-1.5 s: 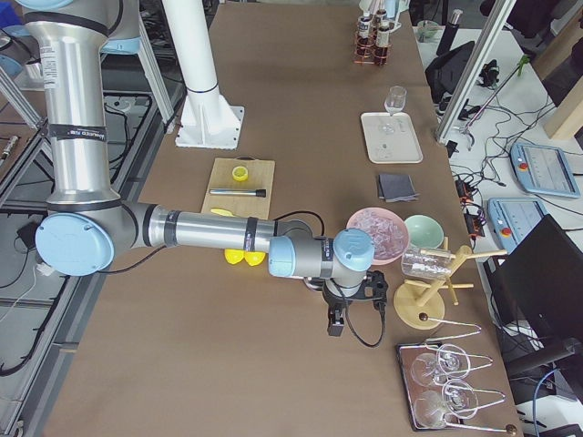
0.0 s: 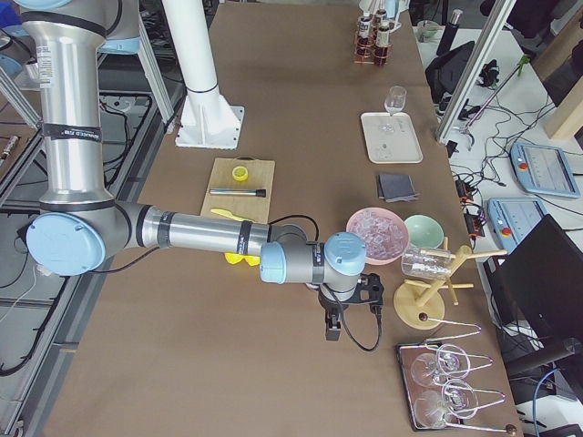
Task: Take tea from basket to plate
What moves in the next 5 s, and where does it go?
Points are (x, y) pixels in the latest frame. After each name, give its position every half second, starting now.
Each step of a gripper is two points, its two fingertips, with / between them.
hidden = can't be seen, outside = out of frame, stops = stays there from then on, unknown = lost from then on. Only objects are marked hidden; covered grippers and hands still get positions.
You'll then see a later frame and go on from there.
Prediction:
robot's left gripper: outside outside outside outside outside outside outside outside outside outside (374, 4)/(387, 2)
robot's right gripper: (329, 302)/(330, 334) (329, 302)/(330, 334) (330, 301)/(330, 333) (330, 301)/(330, 333) (330, 301)/(331, 333) (332, 294)/(334, 326) (335, 272)/(340, 303) (341, 232)/(356, 256) (334, 192)/(354, 209) (325, 165)/(348, 174) (329, 136)/(352, 141)

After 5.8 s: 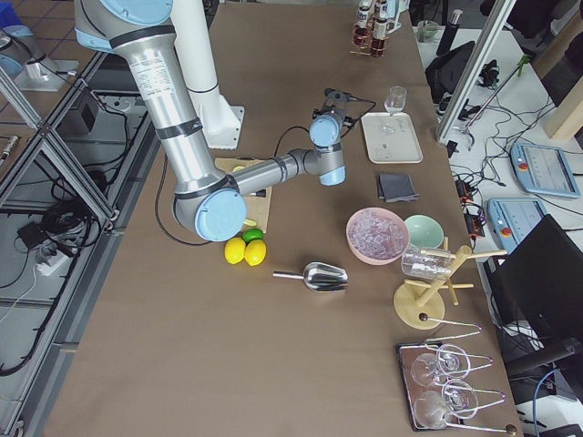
tea bottle with white cap: (379, 36) (354, 50) (329, 65) (313, 81) (317, 100) (318, 109) (317, 113) (317, 116) hidden hidden hidden
copper wire bottle basket: (370, 33) (347, 47) (324, 60) (307, 76) (306, 95) (307, 103) (307, 106) stops
robot's left gripper: outside outside (332, 10)/(336, 10) (308, 33)/(313, 33) (305, 55)/(310, 55) (309, 61)/(314, 61) (311, 67)/(317, 67) (315, 71)/(320, 71) stops
robot's right gripper: (326, 113)/(349, 119) (326, 112)/(349, 118) (327, 111)/(350, 117) (326, 112)/(350, 118) (326, 114)/(349, 120) (324, 120)/(347, 126) (324, 119)/(347, 125) (323, 117)/(346, 123) (315, 108)/(338, 113) (312, 102)/(334, 107) (313, 100)/(335, 104)

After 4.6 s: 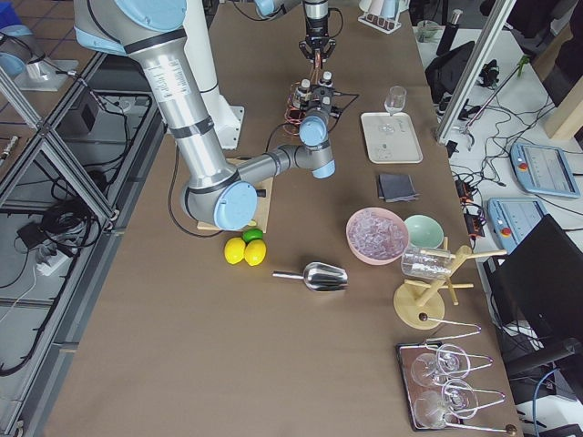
copper wire bottle basket: (308, 109) (308, 109) (308, 109) (308, 109) (309, 110) (311, 110) (313, 111) (314, 112) (315, 113) (316, 108) (317, 100)
robot's left gripper: (315, 71)/(320, 71) (315, 71)/(320, 71) (315, 71)/(320, 71) (315, 71)/(320, 70) (315, 70)/(320, 70) (315, 70)/(321, 70) (315, 70)/(320, 70) (315, 71)/(320, 70) (315, 71)/(320, 70) (315, 70)/(320, 70) (319, 57)/(325, 56)
robot's right gripper: (312, 101)/(334, 106) (313, 100)/(335, 104) (313, 98)/(335, 102) (315, 99)/(334, 103) (318, 100)/(337, 104) (324, 97)/(335, 101) (328, 96)/(336, 98) (335, 85)/(342, 87) (340, 67)/(348, 70) (366, 74)/(374, 77) (396, 92)/(404, 95)

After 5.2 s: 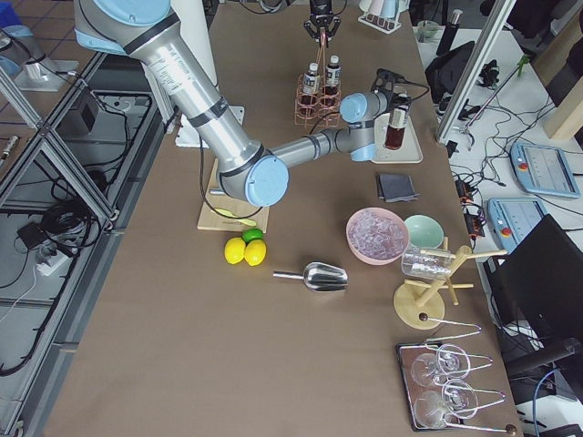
copper wire bottle basket: (318, 96) (335, 77) (352, 59) (362, 51) (373, 43) (381, 36) stops
robot's left gripper: (321, 51)/(326, 50) (333, 35)/(338, 35) (361, 14)/(366, 13) outside outside outside outside outside outside outside outside
robot's right gripper: (401, 96)/(408, 100) (410, 99)/(416, 104) (410, 110)/(416, 115) (405, 111)/(410, 116) (403, 112)/(408, 117) (399, 109)/(408, 118) (398, 104)/(413, 117) (405, 113)/(423, 127) (392, 134)/(409, 150) (385, 147)/(401, 164) (382, 161)/(399, 178)

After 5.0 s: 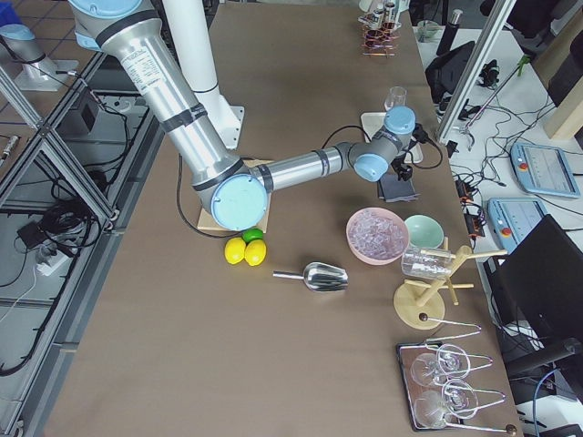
robot's left gripper: outside outside outside/(335, 3) (329, 4)/(329, 12) (323, 4)/(322, 11) stops
robot's right gripper: (381, 162)/(399, 178) (363, 180)/(379, 200) (330, 208)/(339, 232) (306, 245)/(308, 274) (298, 274)/(295, 304) (300, 281)/(296, 312) stops

